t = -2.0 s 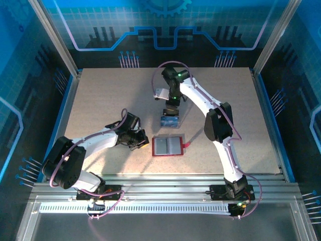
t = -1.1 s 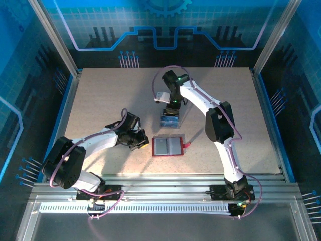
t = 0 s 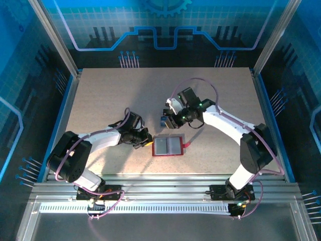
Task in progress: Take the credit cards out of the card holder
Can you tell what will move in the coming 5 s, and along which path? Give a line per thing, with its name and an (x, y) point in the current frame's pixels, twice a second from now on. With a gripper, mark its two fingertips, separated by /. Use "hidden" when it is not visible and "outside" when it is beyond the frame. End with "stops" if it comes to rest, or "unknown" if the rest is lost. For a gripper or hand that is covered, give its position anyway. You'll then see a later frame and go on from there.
robot's left gripper: (152, 142)/(152, 142) (153, 143)/(153, 143) (153, 145)/(153, 145) (153, 145)/(154, 145) (154, 144)/(154, 144) (154, 144)/(154, 144) (154, 144)/(154, 144) (154, 144)/(154, 144) (158, 143)/(160, 142) (158, 145)/(161, 143) (160, 145)/(163, 144)
robot's right gripper: (167, 124)/(170, 122) (163, 136)/(165, 135) (162, 143)/(165, 144) (161, 145)/(165, 146) (161, 146)/(165, 147) (162, 146)/(166, 147) (164, 147)/(168, 148) stops

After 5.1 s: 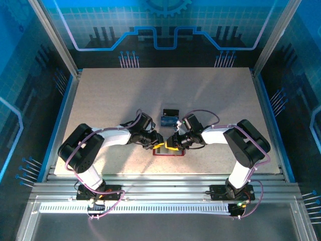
robot's left gripper: (161, 145)/(163, 144) (161, 145)/(163, 144) (162, 144)/(166, 142) (169, 140)/(174, 137) (172, 145)/(179, 142) (174, 145)/(181, 142) (174, 147)/(181, 144) (172, 142)/(178, 139) (162, 143)/(168, 140) (159, 144)/(161, 142) (160, 143)/(160, 142)
robot's right gripper: (166, 147)/(169, 148) (167, 145)/(170, 147) (175, 139)/(179, 140) (182, 135)/(185, 137) (183, 135)/(187, 136) (183, 136)/(187, 137) (183, 136)/(187, 137) (183, 136)/(187, 137) (176, 140)/(180, 141) (169, 145)/(172, 146) (166, 144)/(169, 145)

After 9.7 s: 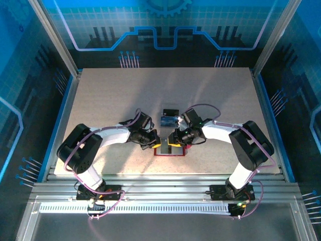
black credit card: (166, 146) (166, 146) (167, 146) (167, 146) (167, 146) (172, 144) (176, 145) (174, 145) (172, 146) (170, 148) (169, 148)
robot's right gripper: (169, 143)/(172, 144) (170, 144)/(173, 145) (170, 146)/(173, 147) (171, 145)/(173, 146) (171, 145)/(172, 145) (176, 143)/(177, 143) (181, 144)/(181, 144) (177, 143)/(178, 144) (177, 146)/(178, 146) (174, 148)/(174, 148) (173, 148)/(173, 148)

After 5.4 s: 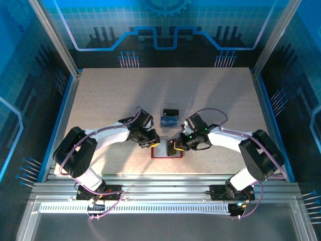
black credit card: (172, 147) (174, 143) (172, 126) (171, 114) (171, 110) (170, 109) (171, 112) stops
robot's left gripper: (157, 144)/(159, 143) (157, 142)/(158, 142) (149, 141)/(151, 139) (145, 138)/(147, 136) (142, 138)/(145, 136) (141, 137)/(143, 135) (140, 137)/(143, 135) (141, 137)/(143, 135) (144, 137)/(147, 135) (150, 140)/(153, 139) (154, 143)/(156, 142)
robot's right gripper: (176, 148)/(176, 148) (177, 143)/(177, 143) (179, 128)/(179, 128) (177, 114)/(177, 114) (174, 107)/(174, 107) (174, 108)/(174, 108) (174, 110)/(174, 110) (174, 114)/(174, 112) (174, 117)/(175, 115) (172, 132)/(173, 131) (165, 140)/(166, 140)

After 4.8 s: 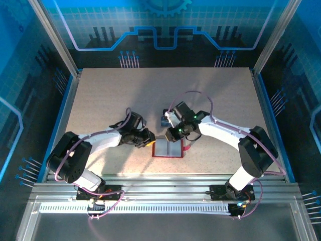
robot's left gripper: (153, 142)/(155, 140) (154, 143)/(155, 143) (154, 146)/(154, 145) (154, 146)/(154, 146) (154, 146)/(154, 146) (154, 146)/(154, 146) (154, 143)/(156, 142) (156, 147)/(160, 145) (159, 147)/(162, 146) (161, 147)/(163, 146) (162, 144)/(165, 142)
robot's right gripper: (168, 138)/(169, 137) (163, 144)/(164, 144) (162, 147)/(164, 147) (161, 147)/(165, 148) (163, 148)/(167, 149) (165, 148)/(169, 149) (165, 148)/(169, 149) (166, 148)/(169, 149) (166, 148)/(169, 149) (166, 148)/(170, 149) (172, 139)/(175, 140)

